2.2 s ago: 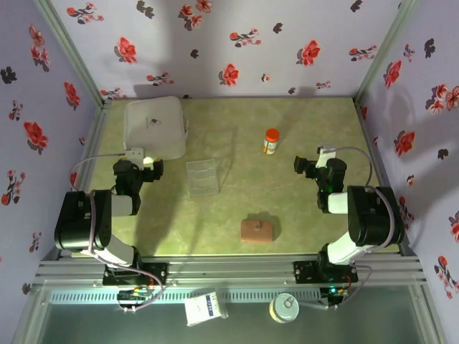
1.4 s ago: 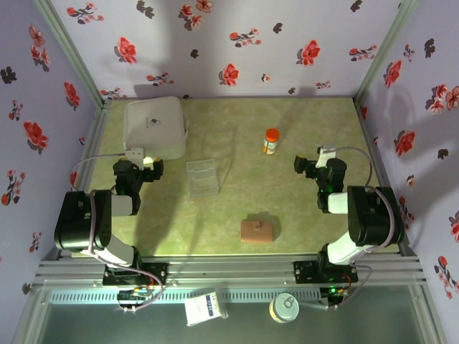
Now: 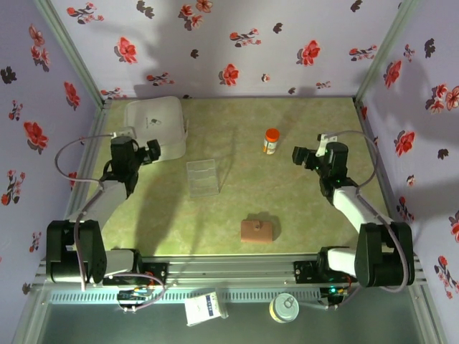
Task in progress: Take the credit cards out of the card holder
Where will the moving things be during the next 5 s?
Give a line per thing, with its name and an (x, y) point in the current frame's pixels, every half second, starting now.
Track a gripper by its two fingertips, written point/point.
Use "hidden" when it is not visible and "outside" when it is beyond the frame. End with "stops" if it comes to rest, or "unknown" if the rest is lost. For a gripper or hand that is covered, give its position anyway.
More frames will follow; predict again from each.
clear plastic card stand: (202, 178) (202, 178) (206, 177) (220, 173) (225, 168) (228, 166) stops
robot's left gripper: (128, 150)/(153, 143) (165, 177)/(183, 167) (190, 182)/(203, 172) (206, 173)/(218, 164) (211, 166)/(223, 157) (215, 163)/(227, 154) (212, 164)/(224, 154) (205, 163)/(217, 153) (202, 165)/(214, 155) stops
robot's right gripper: (299, 149)/(322, 151) (269, 160)/(287, 165) (236, 174)/(251, 178) (225, 169)/(237, 174) (227, 163)/(239, 168) (231, 159)/(242, 164) (234, 161)/(249, 164) (238, 196)/(249, 184) (254, 233)/(257, 213) (258, 241)/(259, 215) (258, 243)/(259, 221)

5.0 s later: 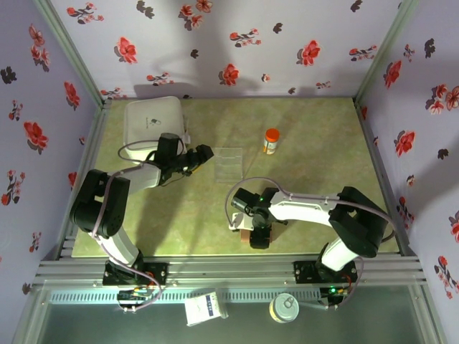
brown leather card holder: (257, 231) (253, 228) (239, 209) (238, 199) (229, 197) (229, 201) stops
robot's left gripper: (202, 164)/(213, 154) (198, 166)/(209, 156) (190, 167)/(203, 157) (183, 177)/(196, 167) (184, 187)/(199, 178) (187, 187)/(202, 178) (192, 187)/(205, 179) (211, 190)/(214, 188) (217, 191)/(217, 191) (215, 196)/(215, 196) (214, 197)/(214, 197)
robot's right gripper: (258, 242)/(259, 221) (255, 236)/(256, 220) (233, 214)/(244, 203) (232, 202)/(246, 201) (220, 201)/(233, 201) (220, 204)/(234, 205) (222, 204)/(241, 204) (228, 202)/(242, 202) (224, 205)/(234, 206) (225, 198)/(233, 198) (227, 203)/(235, 203)

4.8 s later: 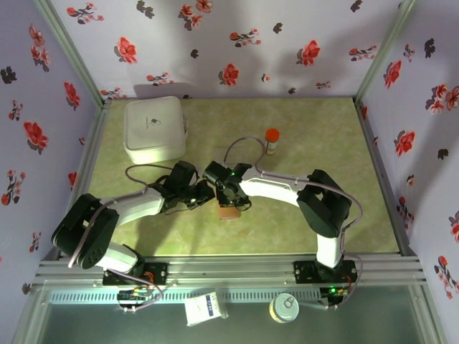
robot's right gripper: (227, 202)/(235, 201) (228, 203)/(232, 203) (229, 203)/(230, 203) (230, 201)/(230, 201) (236, 199)/(237, 199) (239, 198)/(243, 198) (237, 197)/(241, 197) (239, 198)/(242, 198) (238, 200)/(242, 200) stops

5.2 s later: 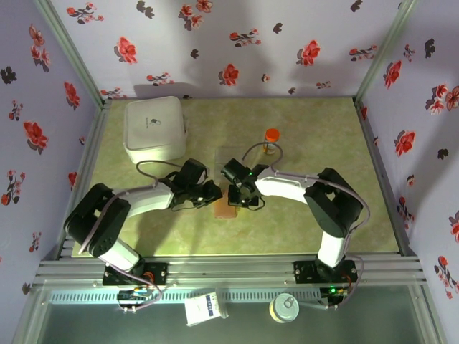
robot's left gripper: (220, 197)/(221, 196) (208, 181)/(210, 179) (202, 185)/(204, 184) (202, 189)/(204, 188) (208, 199)/(209, 199) (207, 200)/(208, 199) stops
robot's right gripper: (238, 203)/(239, 203) (240, 197)/(241, 197) (230, 189)/(230, 189) (226, 192)/(227, 192) (245, 199)/(246, 199) (248, 203)/(249, 203) (250, 206)/(251, 206) (250, 206)/(255, 205) (258, 206)/(268, 205) stops

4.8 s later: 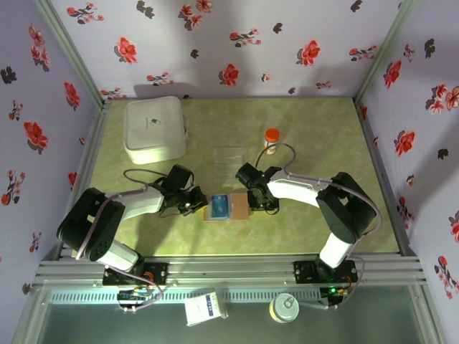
robot's left gripper: (206, 205)/(207, 204) (207, 195)/(208, 195) (215, 195)/(216, 194) (219, 203)/(220, 202) (215, 206)/(216, 206) (212, 202)/(213, 202) (213, 203)/(214, 202) (211, 204)/(212, 204) stops
robot's right gripper: (259, 206)/(266, 206) (257, 197)/(266, 197) (245, 195)/(250, 195) (231, 201)/(237, 201) (232, 206)/(244, 207) (231, 201)/(242, 201) (223, 195)/(230, 197) (225, 200)/(232, 202) (222, 199)/(229, 200) (221, 198)/(225, 199) (221, 201)/(225, 203)

